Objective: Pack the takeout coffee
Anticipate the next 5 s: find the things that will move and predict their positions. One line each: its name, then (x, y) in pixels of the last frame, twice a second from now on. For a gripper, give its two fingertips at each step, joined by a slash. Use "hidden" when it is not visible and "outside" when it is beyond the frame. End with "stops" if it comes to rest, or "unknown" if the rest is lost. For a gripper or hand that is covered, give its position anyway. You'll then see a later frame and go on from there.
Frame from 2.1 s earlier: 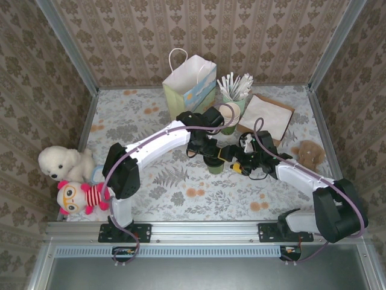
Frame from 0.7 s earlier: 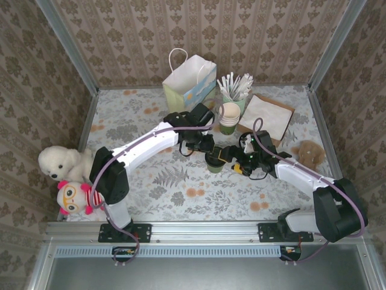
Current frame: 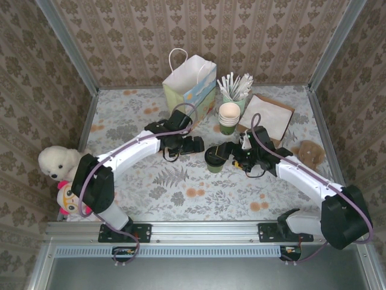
green coffee cup with black lid: (215, 159) (215, 160) (217, 160) (217, 160) (217, 160) (217, 160) (217, 160) (217, 160) (217, 159) (230, 145) (240, 133)
robot's left gripper: (182, 152)/(200, 149) (188, 158)/(204, 154) (190, 159)/(205, 154) (193, 161)/(207, 156) (192, 160)/(207, 155) (177, 153)/(196, 147) (178, 164)/(197, 159) (179, 164)/(199, 159) (180, 164)/(200, 159) (179, 159)/(199, 153) (178, 159)/(197, 152)
robot's right gripper: (217, 154)/(232, 163) (218, 156)/(234, 165) (219, 157)/(234, 166) (218, 157)/(234, 166) (218, 157)/(234, 166) (218, 156)/(234, 165) (213, 156)/(232, 161) (208, 157)/(229, 160) (210, 158)/(227, 159) (225, 144)/(241, 147) (235, 127)/(249, 132)

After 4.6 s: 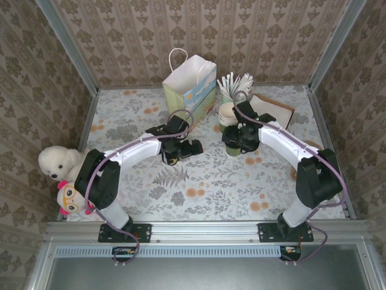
landscape-print paper bag: (190, 92) (190, 92) (190, 92) (190, 92) (190, 92) (190, 92) (190, 93) (191, 96) (191, 98) (180, 111) (178, 129)
green coffee cup with black lid: (233, 142) (242, 131) (248, 120) (248, 116) stops
cardboard tray of white napkins: (266, 119) (271, 117) (276, 114) (277, 113) stops
robot's left gripper: (179, 159)/(198, 153) (178, 158)/(197, 152) (178, 154)/(197, 148) (173, 147)/(191, 141) (165, 140)/(183, 133) (162, 141)/(180, 133) (158, 109)/(174, 95) (170, 104)/(182, 91) (171, 96)/(172, 95) (154, 109)/(154, 109) (150, 129)/(150, 129)
robot's right gripper: (227, 140)/(242, 144) (237, 126)/(252, 131) (244, 116)/(258, 122) (243, 111)/(257, 117) (242, 111)/(259, 118) (244, 106)/(262, 114) (263, 105)/(283, 115) (279, 128)/(301, 138) (286, 132)/(308, 145) (294, 139)/(312, 156) (285, 157)/(302, 171)

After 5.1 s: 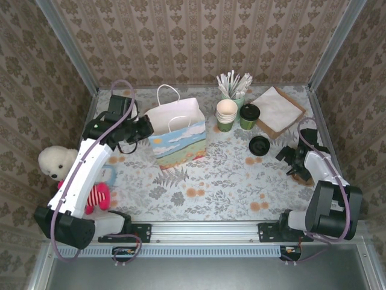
brown pulp cup carrier: (306, 164) (287, 167) (271, 165) (271, 166) (255, 182) (252, 185) (252, 185) (248, 182) (244, 183) (243, 188) (243, 190)
robot's left gripper: (151, 130)/(151, 130) (152, 133)/(155, 132) (145, 133)/(156, 130) (138, 134)/(156, 130) (138, 134)/(156, 130) (139, 134)/(156, 129) (138, 134)/(155, 129) stops
robot's right gripper: (282, 159)/(299, 173) (250, 164)/(266, 177) (251, 153)/(271, 162) (254, 158)/(274, 165) (239, 169)/(257, 181) (234, 175)/(252, 177) (246, 183)/(263, 181) (239, 184)/(256, 179) (235, 183)/(250, 180) (233, 188)/(250, 185) (234, 191)/(248, 187)

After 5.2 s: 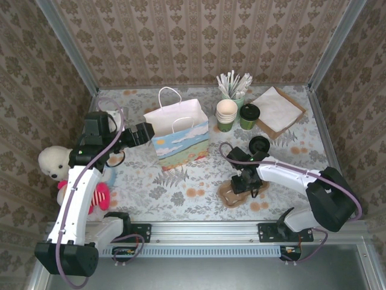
landscape-print paper bag: (180, 134) (180, 134) (180, 134) (183, 135) (194, 144) (202, 150) (202, 148) (201, 147) (205, 150) stops
brown pulp cup carrier: (243, 191) (245, 178) (255, 150) (246, 128) (224, 112) (206, 115) (205, 122) (204, 130) (203, 129) (204, 137) (204, 140)
robot's left gripper: (135, 134)/(152, 129) (138, 126)/(154, 120) (149, 128)/(155, 126) (155, 128)/(155, 128) (169, 130)/(169, 130) (172, 134)/(172, 134) (171, 133)/(172, 133) (173, 133)/(173, 133) (176, 136)/(178, 136) (164, 109)/(175, 117) (182, 101)/(186, 120)
robot's right gripper: (238, 189)/(248, 187) (243, 174)/(250, 173) (253, 147)/(259, 149) (245, 126)/(250, 128) (216, 108)/(219, 111) (205, 112)/(209, 116) (209, 123)/(213, 126) (204, 129)/(209, 132) (205, 129)/(210, 131) (207, 136)/(212, 137) (206, 140)/(212, 139)

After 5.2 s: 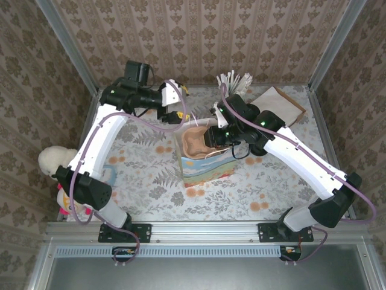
brown pulp cup carrier: (204, 142) (205, 143) (205, 144) (205, 146) (206, 148) (207, 151) stops
robot's left gripper: (188, 96)/(189, 116) (200, 108)/(198, 120) (191, 100)/(189, 120) (204, 110)/(203, 116) (204, 110)/(205, 110) (201, 99)/(201, 100) (202, 99)/(202, 99) (187, 96)/(190, 100) (184, 132)/(188, 145) (204, 154)/(206, 169) (211, 152)/(215, 165)
robot's right gripper: (206, 141)/(212, 140) (207, 142)/(213, 142) (208, 142)/(214, 141) (207, 141)/(214, 140) (209, 141)/(215, 140) (208, 151)/(215, 150) (206, 155)/(212, 154) stops

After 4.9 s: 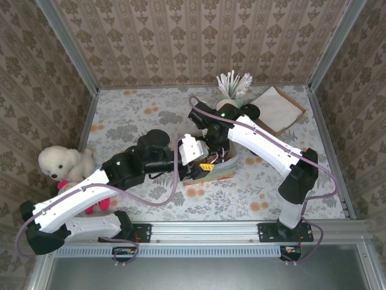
landscape-print paper bag: (209, 152) (206, 158) (204, 161) (202, 163) (200, 165) (199, 163) (198, 160) (198, 158) stops
brown pulp cup carrier: (207, 153) (207, 153) (205, 155) (202, 156) (199, 157) (197, 158) (196, 160) (196, 161) (195, 163) (194, 165) (195, 169)
robot's left gripper: (208, 150)/(213, 165) (212, 166)/(212, 172) (209, 162)/(208, 184) (161, 127)/(178, 148) (160, 138)/(179, 143) (173, 146)/(174, 146) (175, 144)/(175, 145) (173, 142)/(173, 142) (172, 142)/(172, 142) (170, 141)/(170, 141) (168, 141)/(168, 141)
robot's right gripper: (204, 156)/(210, 155) (204, 155)/(211, 154) (204, 155)/(210, 154) (202, 158)/(208, 156) (200, 159)/(206, 157) (198, 161)/(204, 160) (195, 159)/(202, 158) (195, 161)/(202, 160) (197, 166)/(203, 166) (194, 168)/(201, 167) (196, 171)/(206, 170)

